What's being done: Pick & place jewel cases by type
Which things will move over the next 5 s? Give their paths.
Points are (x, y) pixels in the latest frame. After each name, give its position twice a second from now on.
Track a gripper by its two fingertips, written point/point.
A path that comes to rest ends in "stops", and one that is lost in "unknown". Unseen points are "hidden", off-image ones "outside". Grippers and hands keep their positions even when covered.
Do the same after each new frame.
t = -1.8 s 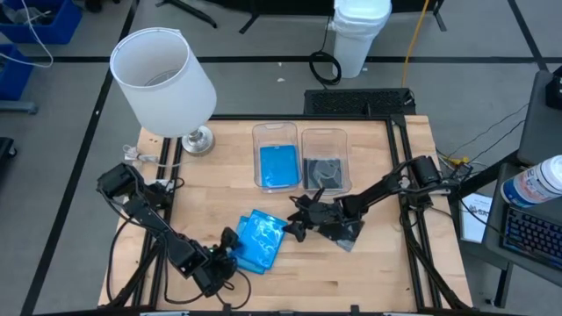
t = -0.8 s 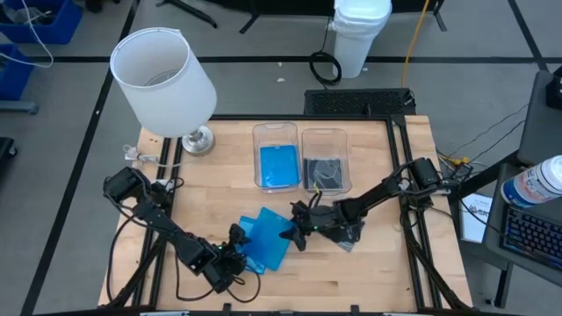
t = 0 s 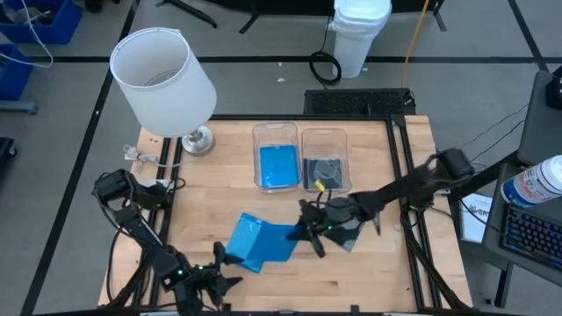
blue jewel case: (273, 242) (276, 185) (277, 147) (276, 159) stops
robot's left gripper: (246, 262)/(244, 279) (250, 259)/(249, 277) (249, 256)/(249, 275) (250, 255)/(249, 273) (249, 257)/(248, 275) (249, 257)/(248, 275) (250, 257)/(248, 275) (257, 263)/(254, 283) (286, 248)/(282, 268) (290, 247)/(285, 266) (286, 251)/(280, 269)
robot's right gripper: (285, 236)/(285, 236) (285, 160)/(285, 159) (281, 145)/(282, 144) (281, 152)/(281, 152) (282, 157)/(282, 153) (284, 148)/(287, 137) (280, 157)/(282, 144) (326, 208)/(325, 196) (345, 244)/(345, 235) (342, 208)/(343, 205) (346, 200)/(346, 200)

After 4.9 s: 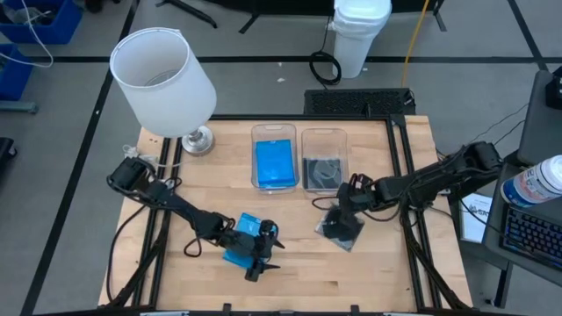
black jewel case: (340, 227) (339, 233) (337, 238) (337, 239) (337, 239) (337, 239) (338, 247) (338, 255) stops
robot's left gripper: (286, 250)/(281, 268) (285, 250)/(281, 269) (285, 248)/(281, 267) (284, 250)/(280, 269) (281, 252)/(276, 270) (282, 252)/(277, 271) (283, 249)/(278, 267) (302, 259)/(297, 276) (320, 244)/(314, 260) (318, 241)/(312, 256) (316, 239)/(310, 253)
robot's right gripper: (344, 201)/(344, 200) (340, 216)/(340, 216) (340, 220)/(340, 219) (336, 210)/(336, 210) (339, 220)/(339, 220) (339, 220)/(339, 220) (332, 227)/(332, 227) (329, 227)/(329, 227) (350, 230)/(350, 230) (360, 237)/(360, 237) (353, 244)/(353, 244)

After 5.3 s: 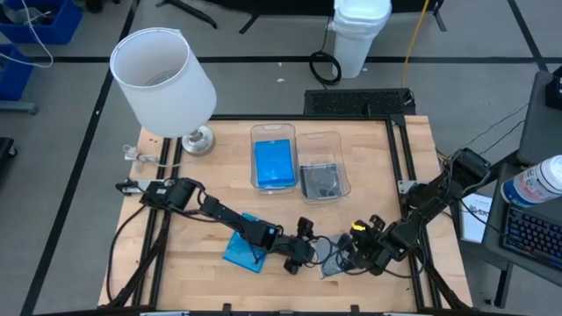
black jewel case: (338, 255) (337, 257) (333, 261) (328, 267) (328, 267) (328, 267) (328, 265) (329, 265) (329, 265) (325, 257) (317, 244)
robot's left gripper: (316, 239)/(310, 253) (321, 239)/(316, 254) (328, 227)/(326, 242) (317, 246)/(310, 262) (308, 252)/(299, 267) (308, 254)/(298, 268) (311, 243)/(303, 257) (319, 244)/(310, 257) (321, 240)/(312, 253) (325, 240)/(317, 253) (327, 214)/(323, 228)
robot's right gripper: (351, 243)/(351, 243) (350, 242)/(350, 242) (347, 245)/(347, 245) (344, 245)/(344, 245) (344, 245)/(344, 245) (340, 241)/(340, 241) (338, 243)/(338, 243) (335, 243)/(335, 243) (335, 243)/(335, 243) (335, 242)/(335, 242) (332, 250)/(332, 250)

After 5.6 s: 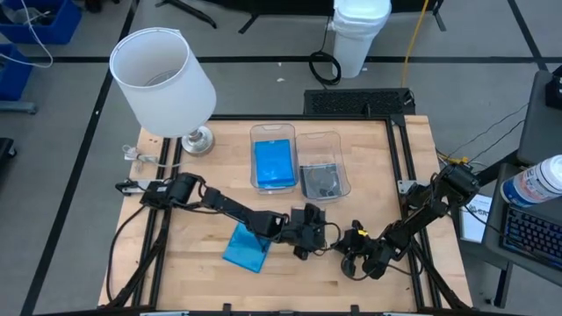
black jewel case: (307, 228) (306, 229) (306, 229) (306, 229) (306, 228) (307, 226) (308, 223) (306, 230) (304, 238) stops
robot's left gripper: (328, 223)/(323, 238) (301, 227)/(293, 240) (299, 233)/(290, 246) (296, 230)/(285, 242) (304, 230)/(293, 241) (307, 225)/(297, 237) (304, 216)/(294, 227) (308, 233)/(298, 244) (319, 241)/(309, 253) (324, 241)/(315, 252) (326, 240)/(317, 251)
robot's right gripper: (332, 247)/(332, 247) (331, 245)/(331, 245) (327, 240)/(327, 240) (326, 238)/(326, 238) (327, 234)/(327, 234) (326, 235)/(326, 235) (326, 236)/(326, 236) (327, 238)/(327, 238) stops

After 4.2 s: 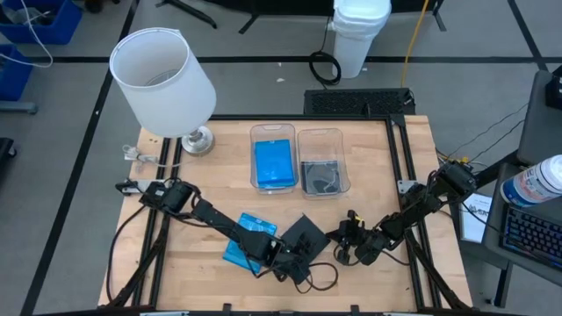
black jewel case: (304, 239) (306, 241) (309, 238) (312, 236) (313, 234) (310, 237) (308, 238) (307, 236) (306, 229) stops
robot's left gripper: (320, 241)/(310, 252) (326, 240)/(317, 251) (327, 239)/(318, 251) (327, 219)/(321, 232) (325, 222)/(319, 235) (324, 227)/(318, 240) (324, 228)/(318, 241) (323, 229)/(318, 241) (323, 225)/(318, 237) (320, 226)/(316, 237) (295, 241)/(288, 255)
robot's right gripper: (327, 241)/(327, 241) (327, 241)/(327, 241) (327, 241)/(327, 241) (326, 250)/(326, 250) (326, 247)/(326, 247) (321, 235)/(321, 235) (317, 242)/(317, 242) (316, 247)/(316, 247) (317, 253)/(317, 253) (317, 253)/(317, 253) (319, 239)/(319, 239)

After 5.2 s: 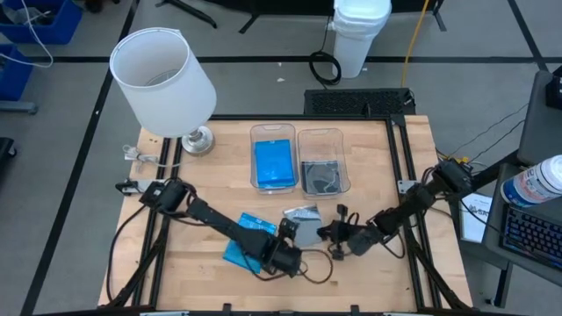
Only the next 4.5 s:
black jewel case: (306, 226) (306, 232) (312, 247) (313, 252) (313, 253) (313, 252) stops
robot's left gripper: (294, 235)/(287, 249) (295, 229)/(289, 244) (291, 236)/(282, 249) (298, 239)/(288, 250) (306, 241)/(297, 253) (310, 237)/(302, 249) (310, 237)/(302, 248) (309, 236)/(301, 246) stops
robot's right gripper: (317, 230)/(317, 230) (319, 237)/(319, 237) (323, 256)/(323, 256) (328, 237)/(328, 237) stops

